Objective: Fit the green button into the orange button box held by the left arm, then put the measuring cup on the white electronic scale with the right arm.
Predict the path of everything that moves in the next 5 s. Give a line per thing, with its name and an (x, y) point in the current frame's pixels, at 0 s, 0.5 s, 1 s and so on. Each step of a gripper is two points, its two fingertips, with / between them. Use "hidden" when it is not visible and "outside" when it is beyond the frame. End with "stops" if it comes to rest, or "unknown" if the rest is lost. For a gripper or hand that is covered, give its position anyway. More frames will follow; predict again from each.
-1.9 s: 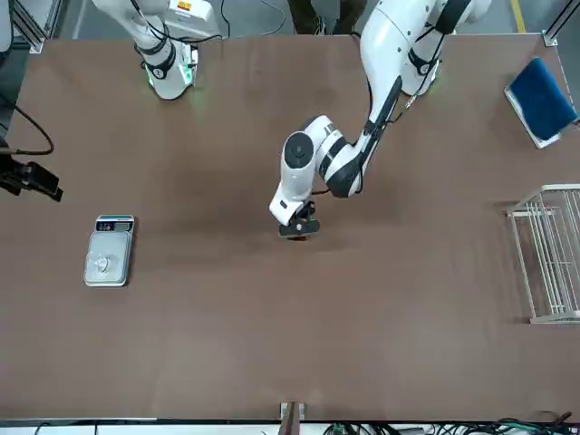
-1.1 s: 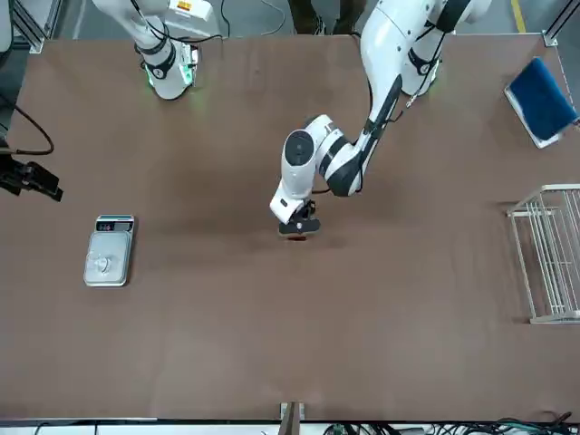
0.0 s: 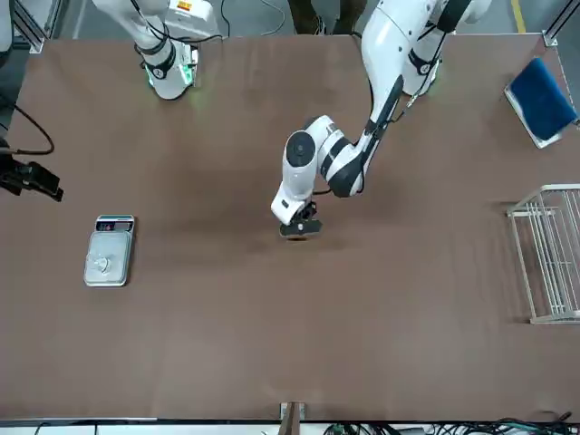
left gripper: (60, 200)/(16, 194) (61, 200)/(17, 194) (61, 200)/(18, 194) (63, 200)/(19, 194) (65, 200)/(21, 195) (66, 199)/(23, 195) (69, 198)/(26, 195) stops
right gripper: (281, 224)/(312, 224) (281, 224)/(312, 224) (281, 224)/(312, 224) (281, 224)/(313, 224) (281, 224)/(313, 224) (282, 224)/(314, 224) (301, 224)/(334, 225) (352, 227)/(386, 228) (424, 196)/(461, 193) (494, 155)/(535, 155) (490, 157)/(531, 158)

